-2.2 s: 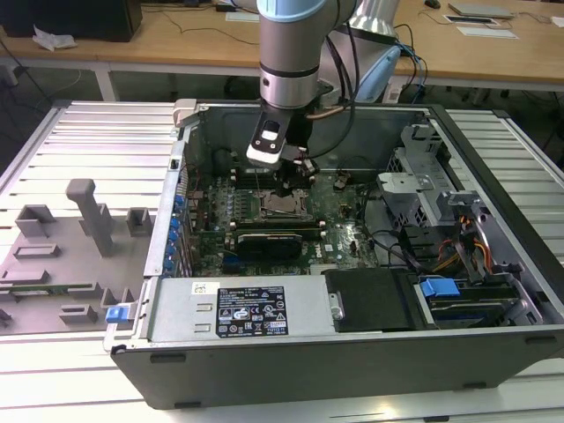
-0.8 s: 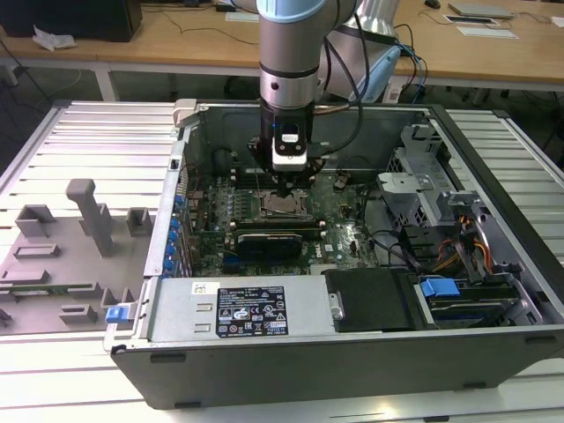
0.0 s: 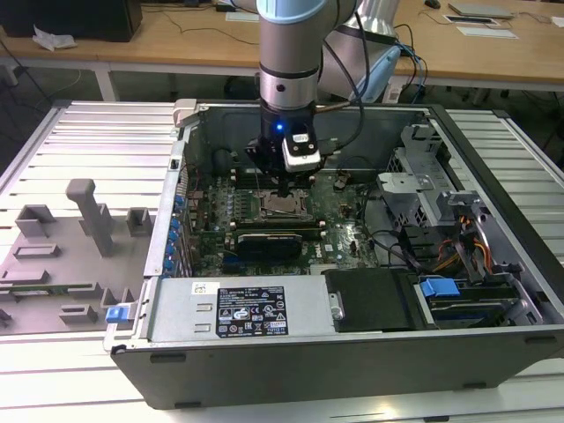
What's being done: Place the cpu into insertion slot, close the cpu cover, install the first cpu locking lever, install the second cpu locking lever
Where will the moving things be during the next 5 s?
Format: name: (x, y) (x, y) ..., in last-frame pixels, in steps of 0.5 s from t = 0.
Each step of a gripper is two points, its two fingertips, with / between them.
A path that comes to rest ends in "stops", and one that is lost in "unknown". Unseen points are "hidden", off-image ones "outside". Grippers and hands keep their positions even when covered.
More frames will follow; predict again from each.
gripper: (284, 195)/(284, 195) (284, 195)/(284, 195) (284, 195)/(283, 195) (284, 198)/(283, 198) (283, 197)/(283, 197) (279, 198)/(279, 198) (277, 199)/(276, 199) (276, 199)/(276, 199) (274, 200)/(273, 200) stops

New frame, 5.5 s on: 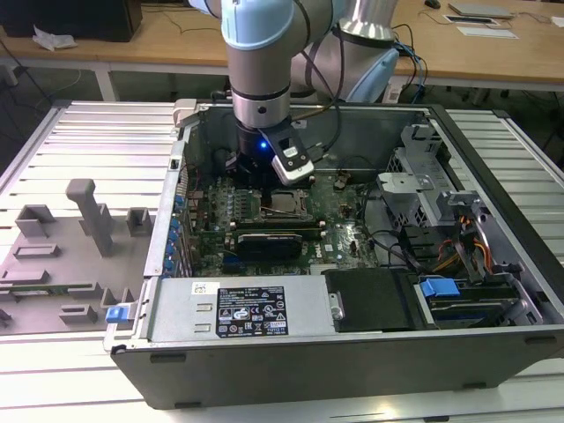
gripper: (267, 203)/(267, 203) (267, 202)/(266, 202) (267, 203)/(266, 203) (267, 203)/(267, 203) (268, 203)/(268, 203) (269, 203)/(268, 203) (269, 201)/(269, 201) (269, 199)/(269, 199) (272, 199)/(272, 199) (281, 199)/(280, 199) (283, 199)/(282, 199)

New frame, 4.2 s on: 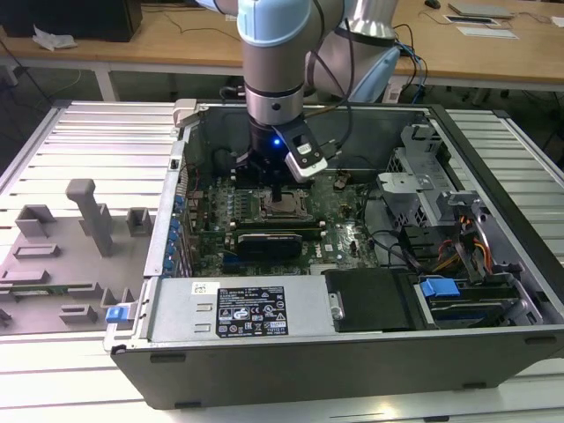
gripper: (276, 199)/(275, 199) (282, 199)/(282, 199) (283, 199)/(283, 199) (284, 192)/(283, 192) (284, 187)/(284, 187) (284, 187)/(284, 187) (284, 187)/(284, 187) (284, 187)/(284, 187) (284, 187)/(284, 187) (281, 187)/(281, 187) (274, 187)/(274, 187)

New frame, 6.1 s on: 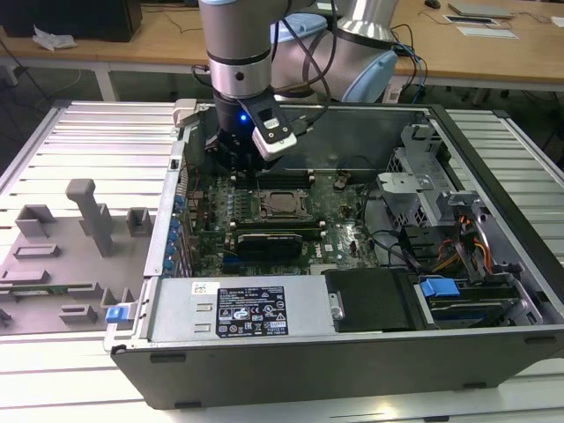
metal cpu locking lever: (257, 181) (257, 181) (257, 181) (257, 181) (257, 181) (257, 181) (260, 180) (266, 181) (278, 183) stops
gripper: (253, 187)/(252, 187) (251, 185)/(250, 185) (249, 176)/(248, 176) (249, 175)/(248, 175) (248, 174)/(248, 174) (247, 171)/(247, 171) (249, 169)/(249, 169) (261, 169)/(261, 169) (277, 170)/(277, 170) (279, 172)/(278, 172) (281, 173)/(281, 173)

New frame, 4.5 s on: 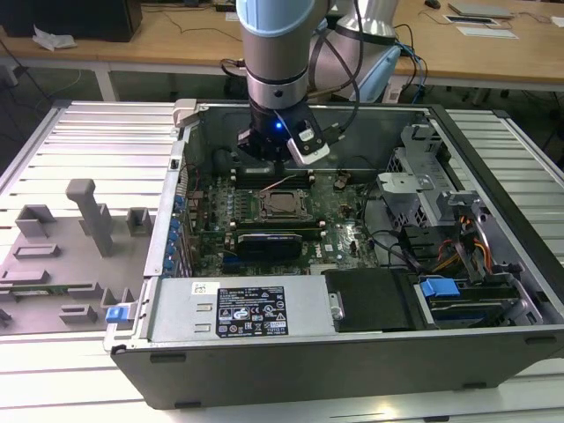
gripper: (279, 172)/(278, 172) (281, 173)/(281, 173) (281, 173)/(281, 174) (285, 175)/(284, 175) (285, 177)/(285, 177) (286, 178)/(286, 178) (286, 178)/(286, 178) (285, 176)/(285, 176) (285, 178)/(285, 178) stops

